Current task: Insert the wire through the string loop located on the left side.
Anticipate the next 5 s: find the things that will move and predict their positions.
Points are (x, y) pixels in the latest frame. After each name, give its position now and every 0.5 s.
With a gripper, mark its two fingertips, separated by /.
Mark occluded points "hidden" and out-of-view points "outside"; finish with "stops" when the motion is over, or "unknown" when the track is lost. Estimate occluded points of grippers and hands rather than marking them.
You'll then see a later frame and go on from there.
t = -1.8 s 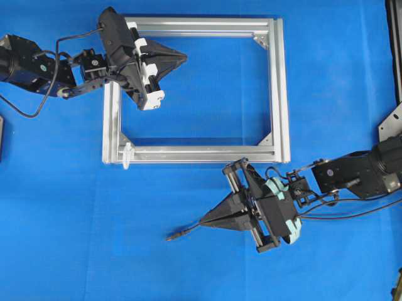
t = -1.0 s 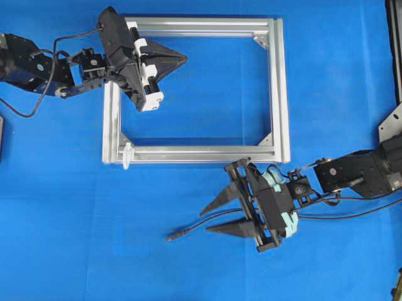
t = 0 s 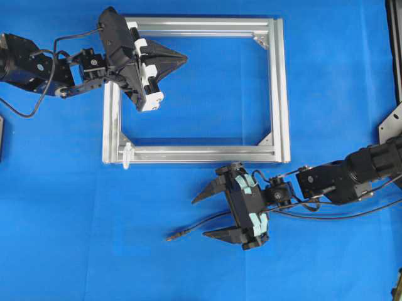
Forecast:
black wire with plug: (284, 214) (284, 214) (283, 215) (282, 215) (281, 215) (281, 214) (281, 213) (278, 198) (274, 170) (273, 167) (267, 171)
robot's right gripper: (203, 240)/(194, 204) (201, 237)/(195, 214) (199, 228)/(198, 227) (198, 228)/(197, 228) (200, 227)/(200, 226) (200, 224)/(200, 224) (200, 224)/(199, 224) (195, 206)/(194, 205) (187, 152)/(187, 151) (188, 145)/(188, 145) (172, 150)/(172, 149)

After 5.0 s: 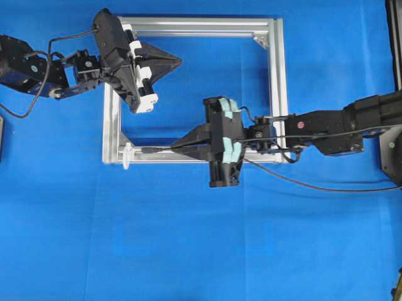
black wire with plug: (267, 171) (260, 177) (260, 177) (260, 177) (260, 177) (258, 177) (256, 178) (249, 181) (244, 183) stops
robot's left gripper: (178, 64)/(178, 66) (178, 63)/(178, 66) (177, 64)/(178, 66) (177, 64)/(178, 66) (177, 64)/(178, 66) (177, 64)/(178, 66) (177, 63)/(178, 66) (178, 63)/(179, 65) (177, 63)/(178, 66) (140, 69)/(141, 72) (90, 77)/(91, 80)
robot's right gripper: (172, 150)/(172, 149) (160, 152)/(160, 151) (160, 152)/(160, 151) (160, 152)/(160, 151) (160, 152)/(160, 151) (160, 153)/(160, 152) (151, 155)/(151, 154) (127, 157)/(127, 156) (124, 157)/(124, 157) stops

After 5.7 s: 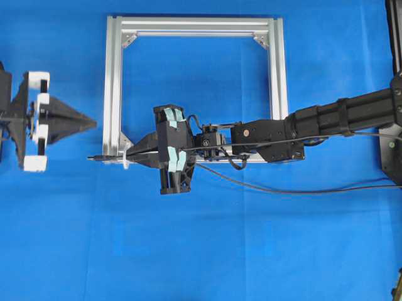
robot's left gripper: (89, 125)/(89, 128) (86, 147)/(86, 150) (88, 139)/(85, 159) (89, 128)/(82, 173) (109, 138)/(103, 179) (113, 139)/(108, 180) (113, 139)/(108, 180) (115, 153)/(114, 163) stops
robot's right gripper: (124, 157)/(124, 157) (124, 157)/(124, 157) (124, 157)/(124, 156) (124, 157)/(124, 157) (124, 157)/(124, 156) (124, 157)/(124, 156) (124, 157)/(124, 156) (124, 157)/(124, 156) (125, 157)/(125, 156) (126, 166)/(126, 147) (128, 179)/(129, 139)

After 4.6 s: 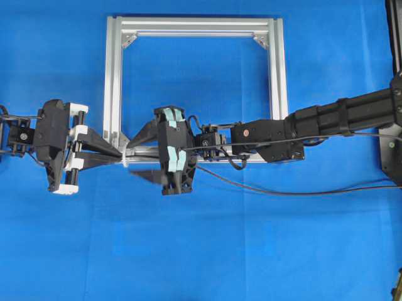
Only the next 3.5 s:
black wire with plug: (244, 186) (241, 186) (225, 187) (214, 185) (215, 186) (223, 186) stops
robot's left gripper: (114, 156)/(114, 161) (113, 155)/(112, 161) (79, 153)/(78, 159) (52, 151)/(51, 156) (54, 151)/(53, 157) (57, 137)/(50, 172) (54, 137)/(47, 169) (44, 126)/(34, 160)
robot's right gripper: (126, 173)/(128, 142) (129, 179)/(131, 139) (136, 176)/(137, 137) (137, 177)/(138, 138) (137, 177)/(138, 138) (137, 177)/(138, 138) (131, 173)/(132, 130) (131, 163)/(132, 116)

